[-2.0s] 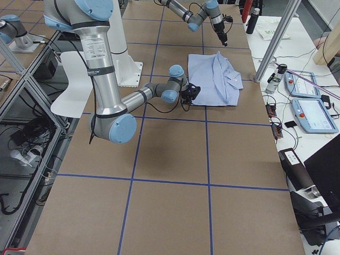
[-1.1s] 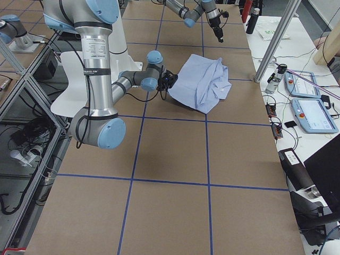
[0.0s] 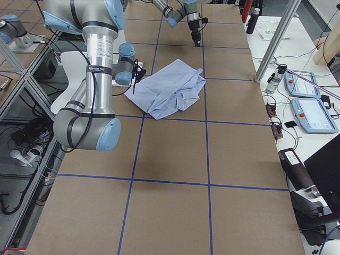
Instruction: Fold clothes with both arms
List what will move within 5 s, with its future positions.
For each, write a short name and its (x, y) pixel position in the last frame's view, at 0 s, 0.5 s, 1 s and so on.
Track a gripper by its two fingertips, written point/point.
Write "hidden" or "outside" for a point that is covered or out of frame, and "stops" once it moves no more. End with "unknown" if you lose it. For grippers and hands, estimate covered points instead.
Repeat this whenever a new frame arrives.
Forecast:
light blue shirt: (169, 90) (169, 90) (169, 90) (169, 90) (169, 90) (169, 90) (176, 87) (184, 84) (191, 80) stops
robot's left gripper: (196, 47)/(198, 48) (185, 56)/(187, 57) (180, 58)/(182, 59) (178, 59)/(180, 60) (176, 61)/(178, 61) (177, 61)/(177, 61) (193, 60)/(193, 60) (219, 59)/(219, 59) (224, 58)/(225, 59) (211, 46)/(213, 46) (208, 41)/(209, 41)
robot's right gripper: (134, 79)/(129, 85) (157, 72)/(149, 82) (166, 72)/(157, 82) (166, 72)/(157, 81) (166, 71)/(158, 81) (166, 71)/(158, 81) (167, 70)/(158, 80) (168, 70)/(159, 80) (176, 68)/(167, 78) (175, 69)/(168, 79) (166, 70)/(163, 79)

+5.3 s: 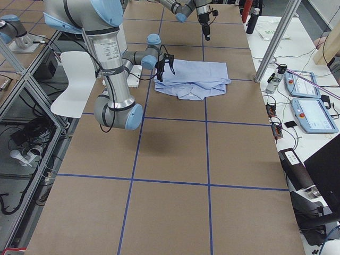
robot's right gripper: (163, 73)/(162, 82) (161, 76)/(161, 83) (160, 78)/(160, 83) (161, 80)/(161, 80) (157, 86)/(157, 86) (154, 87)/(154, 87) (155, 82)/(154, 89) (158, 82)/(153, 88) (160, 84)/(154, 90) (160, 86)/(154, 92) (159, 87)/(152, 93)

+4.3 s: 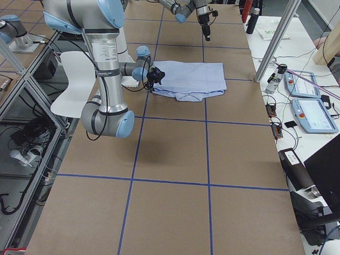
robot's left gripper: (207, 41)/(209, 42) (207, 41)/(209, 42) (208, 41)/(209, 42) (208, 41)/(209, 41) (207, 41)/(209, 41) (189, 46)/(191, 46) (169, 55)/(171, 55) (161, 59)/(164, 60) (156, 62)/(158, 62) (154, 63)/(156, 63) (155, 62)/(155, 63)

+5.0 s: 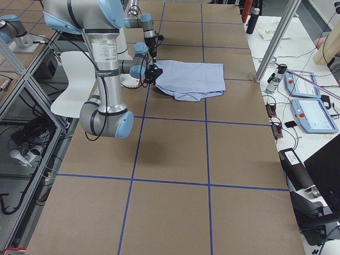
light blue shirt: (190, 80) (187, 78) (185, 76) (186, 77) (189, 78) (192, 79) (195, 79) (199, 79) stops
robot's left gripper: (155, 63)/(155, 63) (154, 55)/(154, 55) (152, 46)/(152, 46) (159, 39)/(159, 39) (175, 42)/(175, 42) (188, 47)/(188, 47) (197, 50)/(197, 50) (205, 55)/(205, 55) (217, 58)/(217, 58) (222, 52)/(227, 52) (220, 43)/(221, 44)
robot's right gripper: (155, 84)/(155, 85) (155, 80)/(155, 80) (154, 69)/(153, 69) (166, 67)/(166, 67) (179, 70)/(178, 70) (187, 71)/(187, 71) (195, 75)/(195, 76) (204, 79)/(204, 80) (219, 82)/(215, 86) (228, 79)/(220, 87) (225, 84)/(219, 94)

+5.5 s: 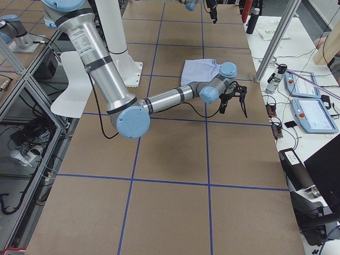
robot's left gripper: (217, 23)/(215, 25) (215, 2)/(213, 5) outside outside outside stops
robot's right gripper: (226, 100)/(223, 113) (226, 123)/(226, 138) (215, 137)/(216, 154) (202, 145)/(204, 162) (198, 145)/(200, 162) (197, 144)/(199, 160) (196, 142)/(198, 158) (194, 138)/(198, 154) (196, 140)/(200, 155) (196, 137)/(201, 152) (196, 134)/(201, 149)

